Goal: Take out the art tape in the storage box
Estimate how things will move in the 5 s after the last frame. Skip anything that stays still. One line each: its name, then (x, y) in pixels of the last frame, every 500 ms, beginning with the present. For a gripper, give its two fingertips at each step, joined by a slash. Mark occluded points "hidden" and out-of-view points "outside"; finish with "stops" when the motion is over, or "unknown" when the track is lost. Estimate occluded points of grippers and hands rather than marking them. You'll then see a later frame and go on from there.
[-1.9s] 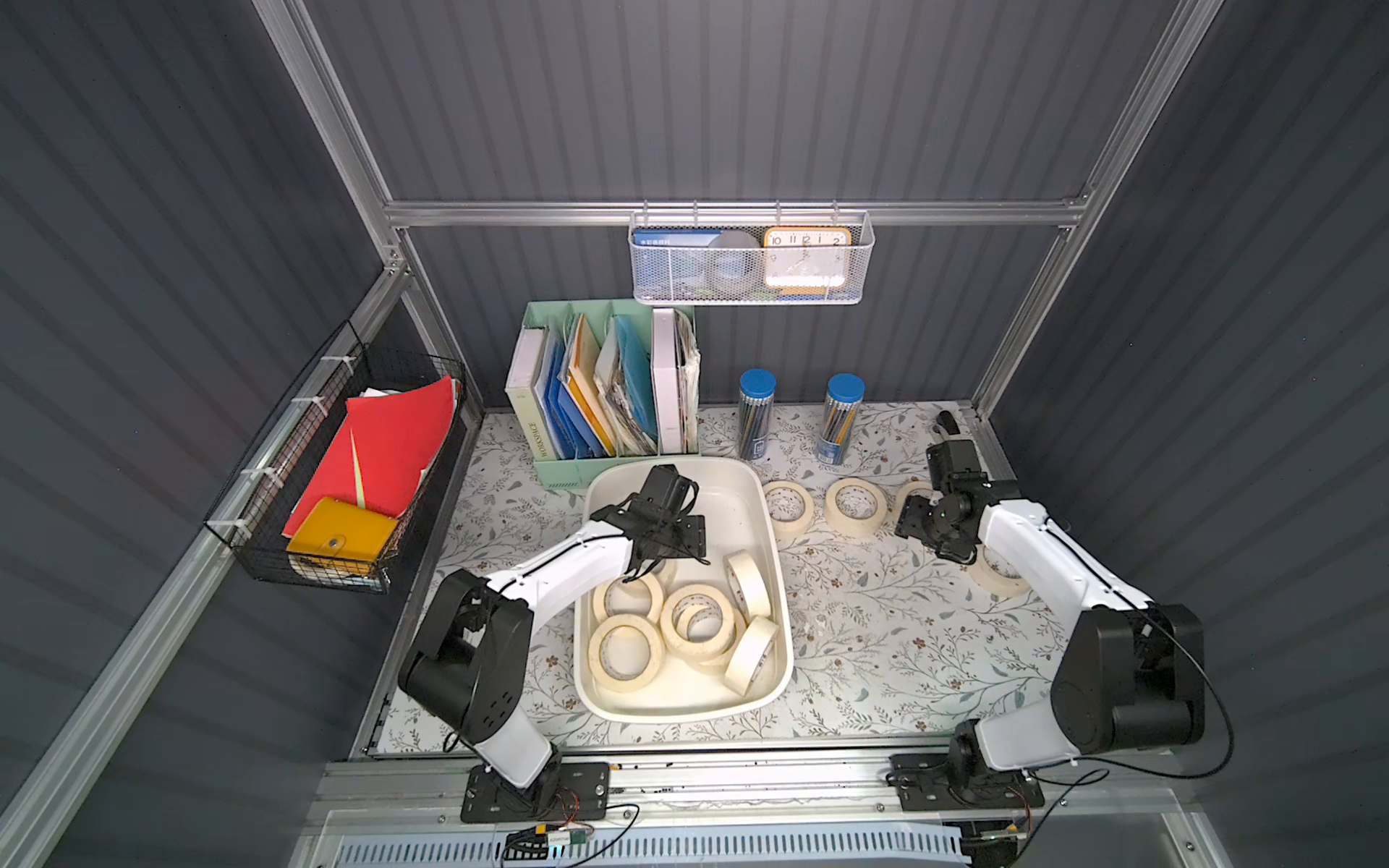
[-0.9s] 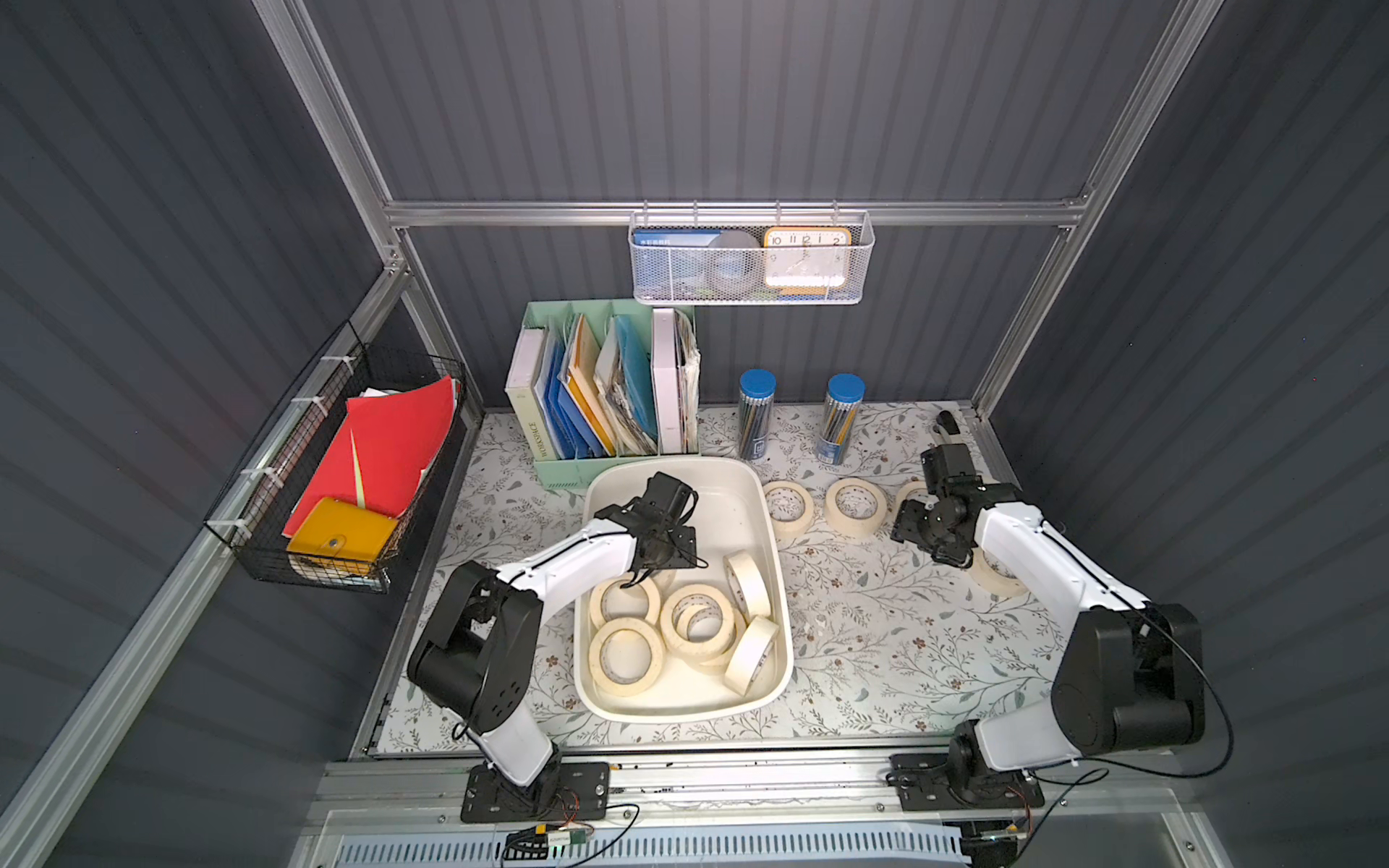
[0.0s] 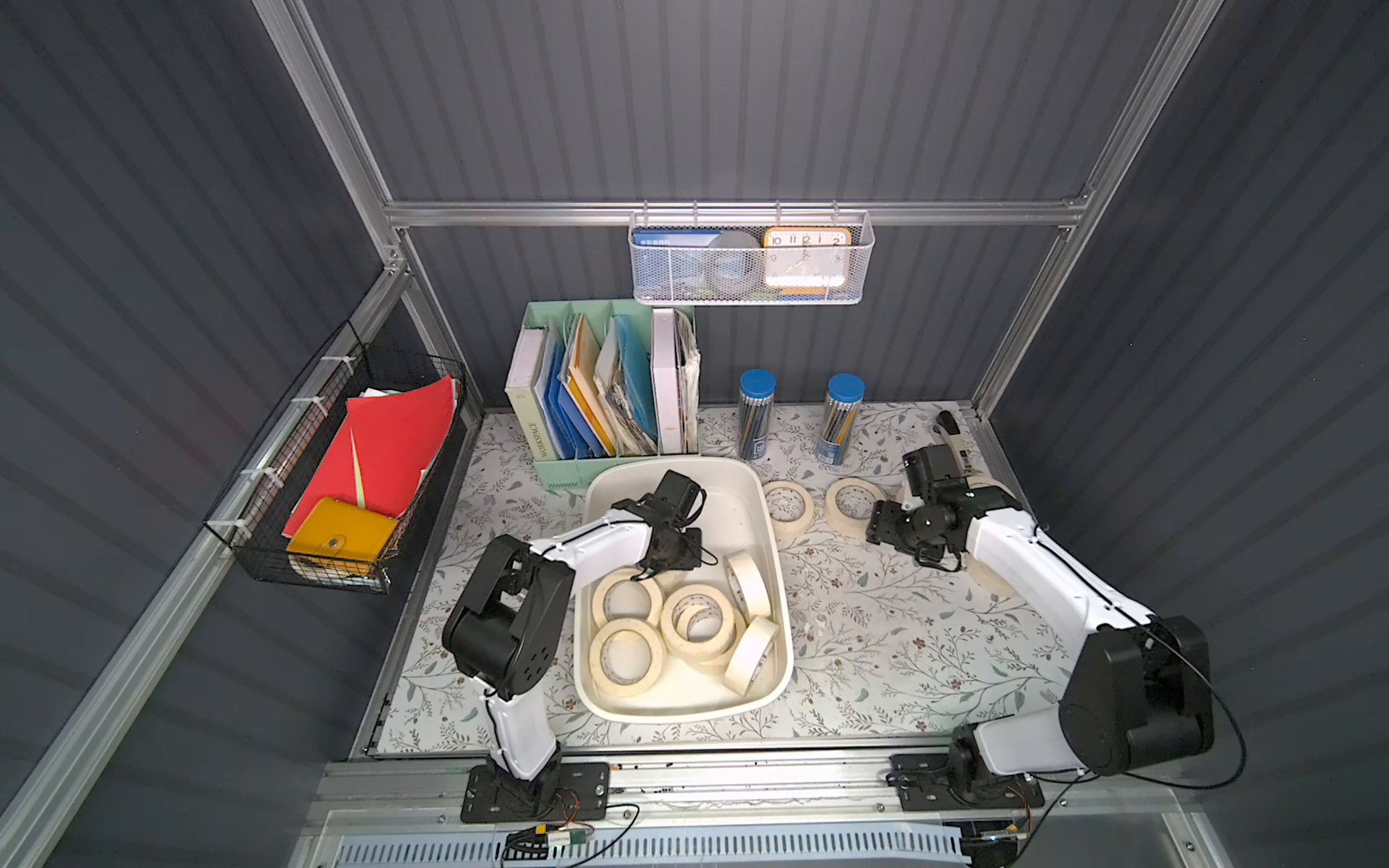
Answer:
cream tape roll: hidden (731, 488) (735, 471) (735, 461) (743, 467) (782, 487) (865, 539) (923, 568) stops
robot's left gripper: (680, 556)/(691, 556) (737, 482)/(745, 483) (745, 472)/(747, 473) (744, 464)/(745, 466) (748, 468)/(751, 470) (706, 464)/(741, 481) (693, 477)/(731, 492) (684, 486)/(724, 500) (684, 486)/(724, 500) (683, 486)/(723, 499) (660, 494)/(705, 501)
robot's right gripper: (868, 531)/(905, 542) (812, 505)/(833, 516) (779, 463)/(786, 476) (725, 460)/(728, 471) (716, 472)/(718, 476) (795, 480)/(805, 482) (944, 574)/(959, 577) (943, 583)/(956, 586) (949, 577)/(961, 581) (939, 571)/(967, 580) (903, 522)/(938, 531)

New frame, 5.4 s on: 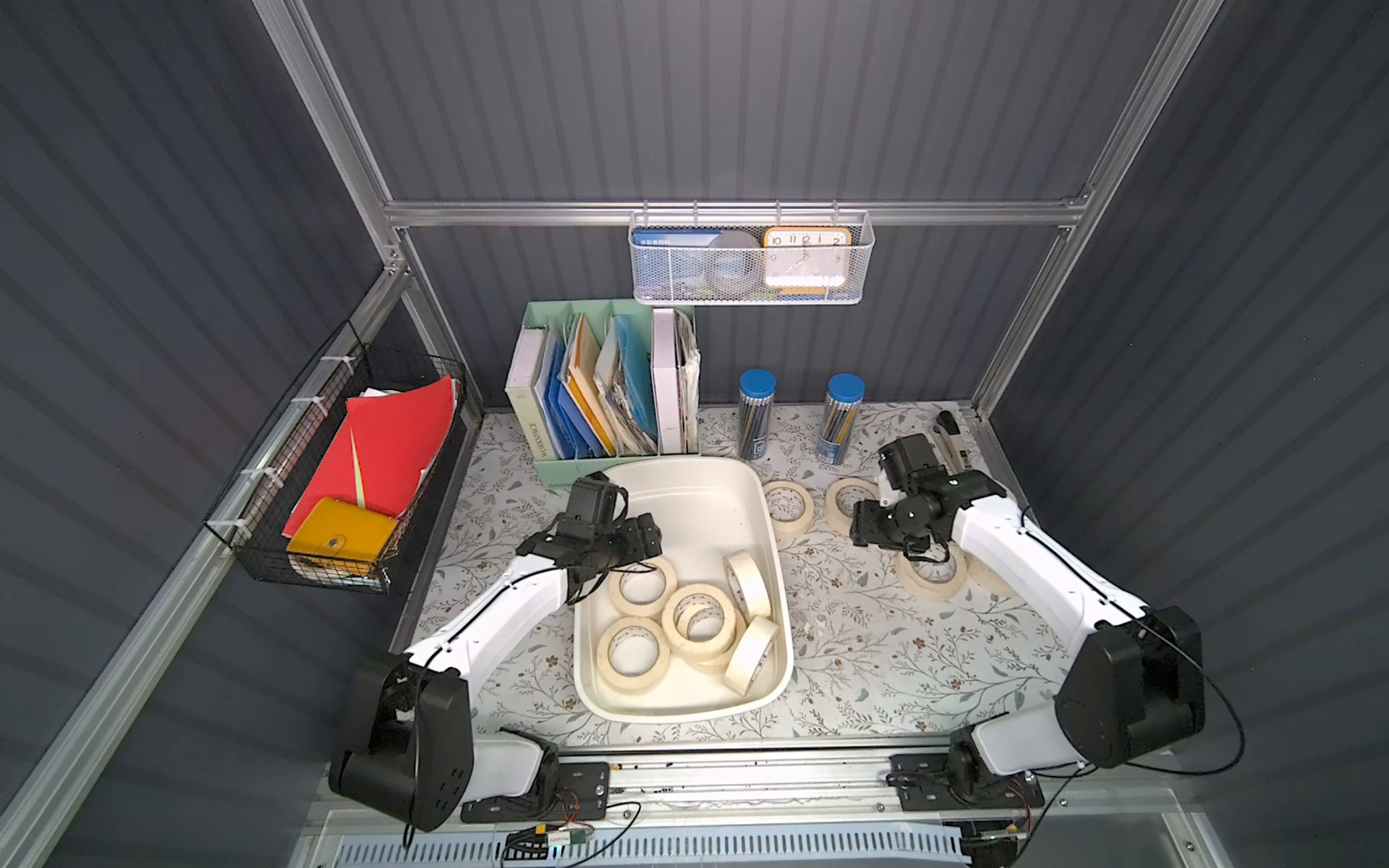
cream tape roll: (642, 584) (642, 584) (643, 581) (655, 559) (688, 513) (696, 518) (723, 505) (844, 509) (854, 550) (861, 560) (864, 562)
robot's left gripper: (614, 547)/(657, 534) (599, 583)/(639, 569) (613, 597)/(639, 588) (613, 560)/(625, 556) (658, 517)/(670, 516) (664, 518)/(676, 517) (656, 487)/(706, 487) (643, 519)/(692, 519) (644, 559)/(685, 559) (640, 562)/(686, 561) (642, 582)/(688, 581)
robot's right gripper: (852, 534)/(886, 537) (850, 537)/(884, 540) (848, 539)/(882, 541) (830, 537)/(863, 537) (719, 511)/(750, 504) (708, 515)/(729, 511) (737, 506)/(744, 504) (879, 501)/(890, 502) (878, 557)/(887, 559) (884, 568)/(894, 570) (856, 539)/(887, 542)

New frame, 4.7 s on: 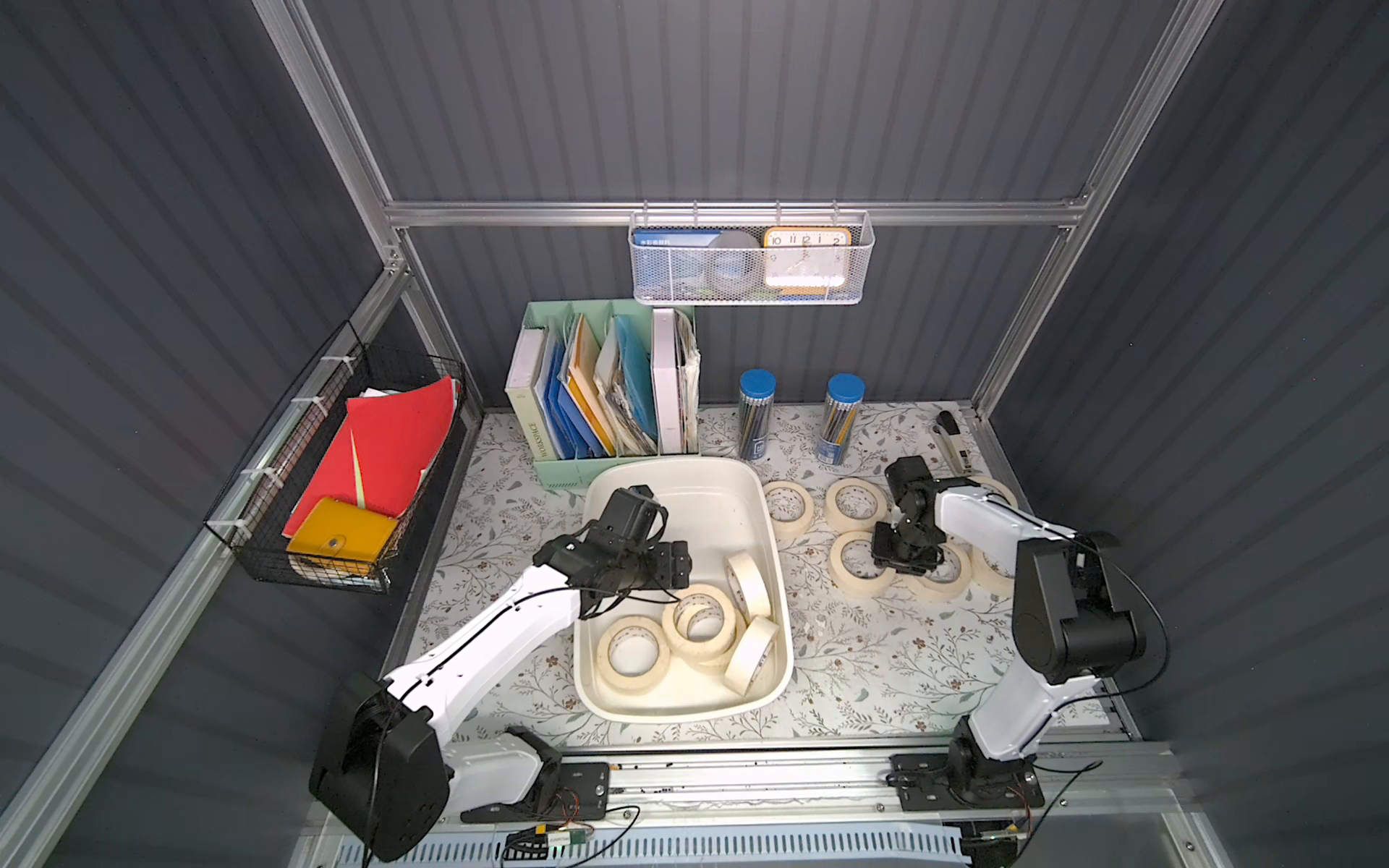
cream tape roll: (699, 618) (699, 618) (703, 608) (701, 563) (702, 549) (740, 538) (808, 526) (805, 544) (781, 569) stops
cream tape roll: (710, 631) (710, 631) (710, 631) (710, 631) (710, 631) (710, 631) (710, 631) (696, 636) (679, 642) stops
cream tape roll: (751, 655) (751, 655) (751, 655) (751, 655) (751, 655) (751, 655) (751, 655) (735, 659) (717, 664) stops
cream tape roll: (747, 586) (747, 586) (747, 586) (751, 582) (749, 584) (749, 584) (749, 584) (732, 587) (712, 590) stops
white storage box: (684, 588) (684, 588) (684, 588) (684, 588) (684, 588) (684, 588) (684, 588) (667, 596) (647, 605) stops
robot's left gripper: (641, 564)/(688, 563) (646, 599)/(690, 597) (666, 606)/(682, 606) (666, 563)/(678, 563) (665, 544)/(677, 545) (653, 524)/(690, 525) (644, 524)/(691, 525) (654, 526)/(700, 526) (655, 526)/(700, 527) (657, 532)/(703, 533) (650, 565)/(694, 565)
robot's right gripper: (878, 565)/(898, 569) (837, 535)/(868, 536) (819, 546)/(849, 545) (774, 527)/(803, 523) (707, 534)/(735, 524) (725, 529)/(735, 526) (836, 498)/(847, 497) (827, 562)/(838, 560) (803, 564)/(814, 561) (810, 564)/(820, 562) (808, 542)/(831, 538)

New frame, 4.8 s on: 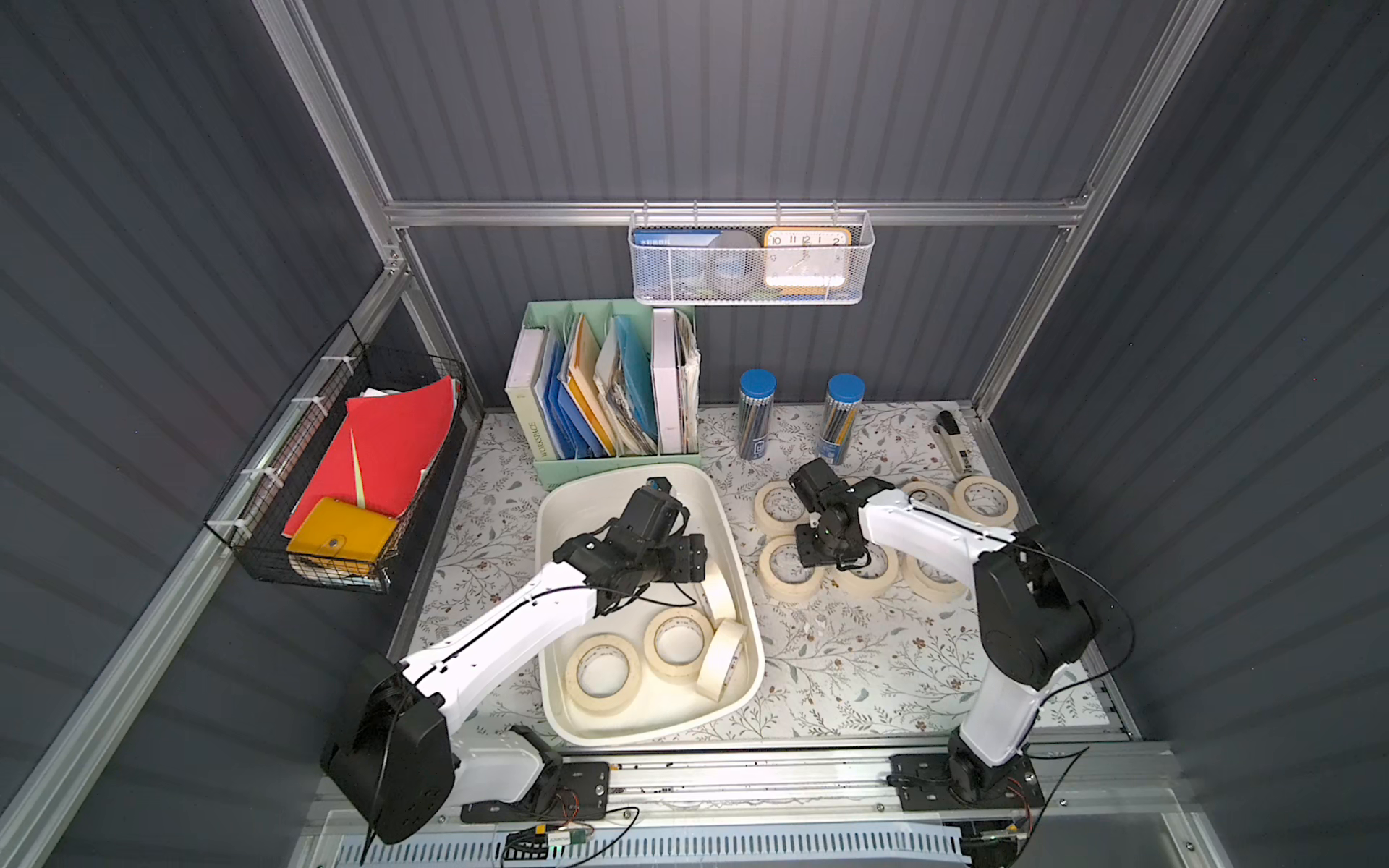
cream tape roll: (679, 642) (679, 642) (681, 640) (688, 608) (695, 558) (699, 545) (710, 536) (860, 529) (996, 605) (1032, 634) (1030, 649)
cream tape roll: (712, 590) (712, 590) (713, 589) (714, 588) hidden hidden hidden hidden hidden (673, 519) (673, 519)
robot's left gripper: (658, 552)/(703, 552) (631, 619)/(674, 617) (646, 632)/(679, 630) (654, 615)/(667, 614) (662, 544)/(674, 543) (665, 542)/(677, 542) (662, 531)/(696, 531) (662, 515)/(709, 516) (690, 507)/(732, 512) (687, 494)/(727, 498) (686, 493)/(727, 497)
robot's right gripper: (807, 556)/(829, 553) (807, 531)/(834, 527) (808, 538)/(861, 530) (809, 545)/(862, 538) (749, 537)/(799, 522) (715, 550)/(751, 539) (734, 530)/(742, 528) (887, 533)/(899, 534) (1029, 625)/(1040, 634) (1055, 669)/(1062, 680) (1048, 671)/(1054, 682)

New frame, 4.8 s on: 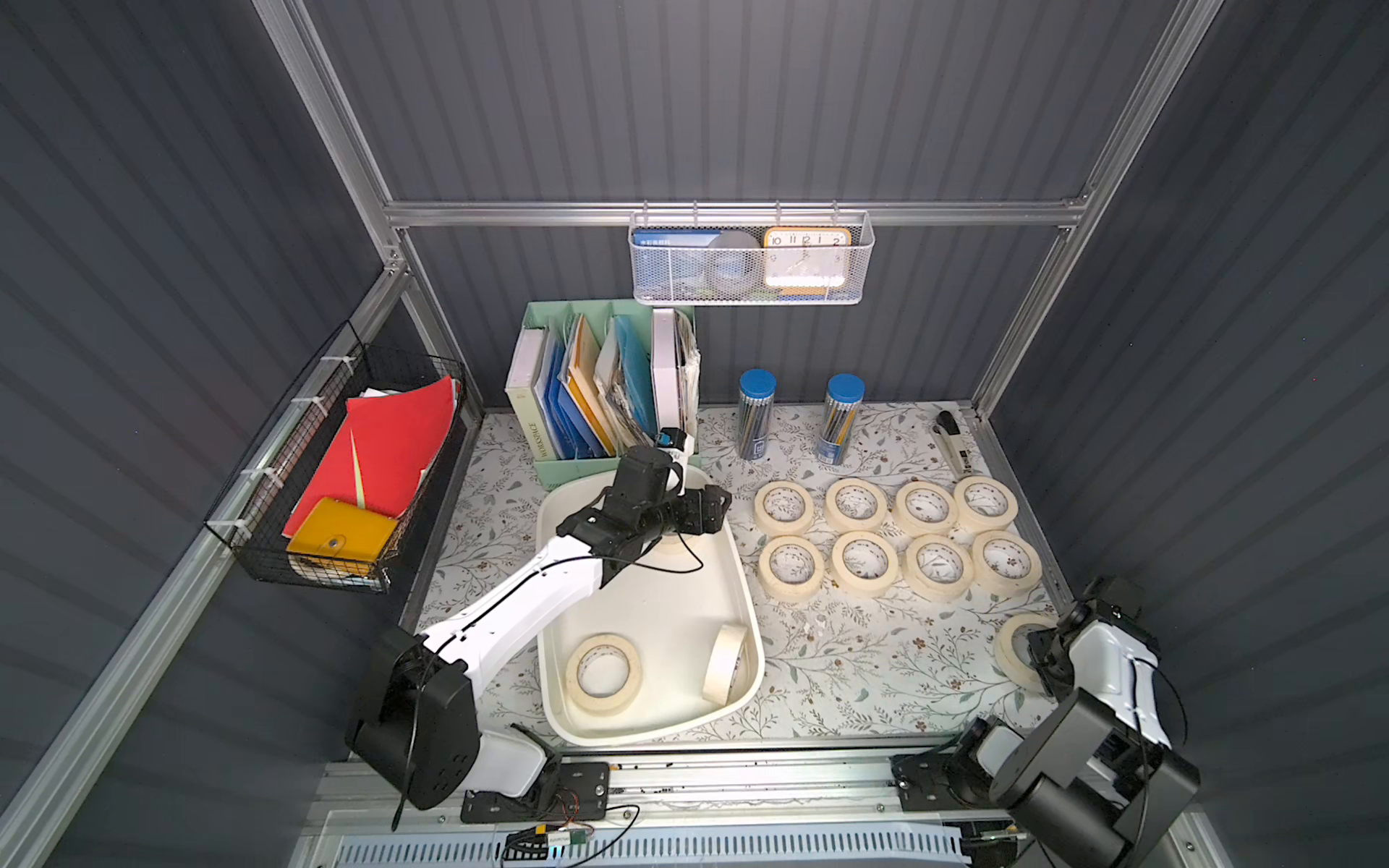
cream tape roll: (725, 662) (725, 662) (725, 662) (725, 662) (725, 662) (725, 662) (698, 576) (695, 516) (728, 521) (773, 528) (885, 565)
robot's left gripper: (688, 493)/(728, 497) (679, 493)/(722, 497) (665, 501)/(715, 510) (720, 608)/(776, 628) (713, 623)/(771, 642) (704, 647)/(746, 660) (679, 591)/(698, 592) (682, 528)/(698, 525) (702, 522)/(716, 522) (684, 510)/(720, 512) (662, 496)/(707, 494)
robot's right gripper: (1050, 676)/(1056, 687) (1042, 652)/(1063, 689) (979, 585)/(1018, 623) (904, 574)/(956, 597) (904, 561)/(958, 583) (896, 562)/(949, 582) (825, 556)/(872, 563) (756, 560)/(786, 562) (736, 521)/(752, 523) (757, 519)/(766, 519) (916, 588)/(929, 592)

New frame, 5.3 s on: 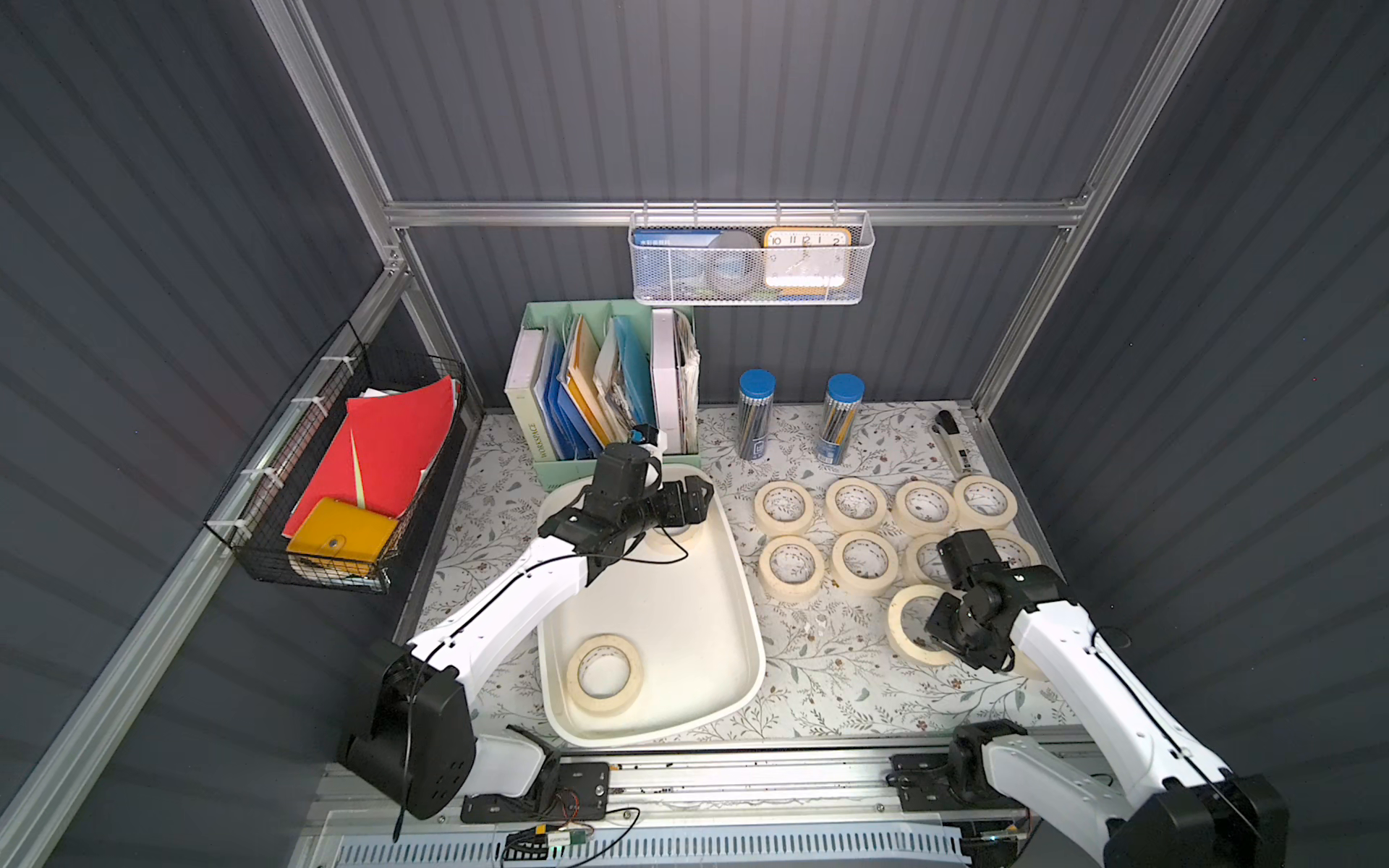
cream tape roll: (925, 625) (938, 638) stops
cream tape roll: (673, 519) (673, 519) (673, 519) (673, 519) (673, 519) (671, 518) (675, 510) (695, 503) (704, 506) (743, 527) (803, 562)
robot's left gripper: (666, 491)/(709, 488) (655, 472)/(695, 468) (654, 467)/(694, 464) (635, 483)/(676, 475) (622, 524)/(663, 513) (634, 525)/(651, 519) (644, 512)/(656, 510) (665, 504)/(678, 503) (670, 501)/(682, 500) (648, 476)/(699, 474) (643, 462)/(696, 460)
robot's right gripper: (947, 643)/(959, 650) (959, 662)/(971, 672) (956, 649)/(985, 675) (918, 593)/(955, 619) (840, 574)/(888, 578) (825, 570)/(871, 572) (765, 530)/(808, 529) (717, 505)/(756, 504) (718, 506)/(731, 507) (737, 513)/(747, 513) (826, 568)/(838, 569)

